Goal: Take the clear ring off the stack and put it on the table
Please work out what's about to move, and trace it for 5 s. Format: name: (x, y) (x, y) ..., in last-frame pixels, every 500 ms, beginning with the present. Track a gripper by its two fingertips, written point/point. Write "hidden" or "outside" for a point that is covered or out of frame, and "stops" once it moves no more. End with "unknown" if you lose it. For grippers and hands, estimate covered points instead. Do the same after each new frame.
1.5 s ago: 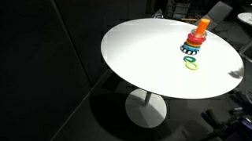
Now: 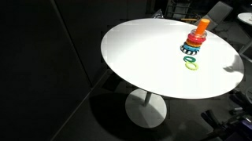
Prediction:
black robot gripper: outside outside outside outside (221, 24)/(231, 22) (217, 26)/(227, 25) (214, 28)/(224, 26) (211, 29)/(221, 27) (206, 31)/(216, 29) (203, 34)/(213, 31) (200, 35)/(210, 32)

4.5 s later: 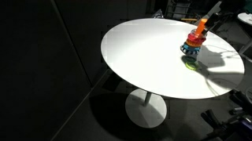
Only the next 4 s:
clear ring: (199, 33) (199, 33) (198, 33) (198, 33) (198, 33) (200, 27) (205, 18) (203, 15) (175, 51)
dark green ring: (189, 59) (189, 59) (189, 59) (189, 59) (189, 59) (189, 59) (189, 59) (191, 60) (211, 71)
black robot gripper: (203, 34)/(213, 31) (201, 35)/(210, 32) (196, 36)/(206, 33) (196, 36)/(204, 34) (195, 37)/(201, 36) (197, 31)/(202, 30) (202, 22)/(207, 21) (203, 17)/(208, 15) (206, 22)/(216, 19)

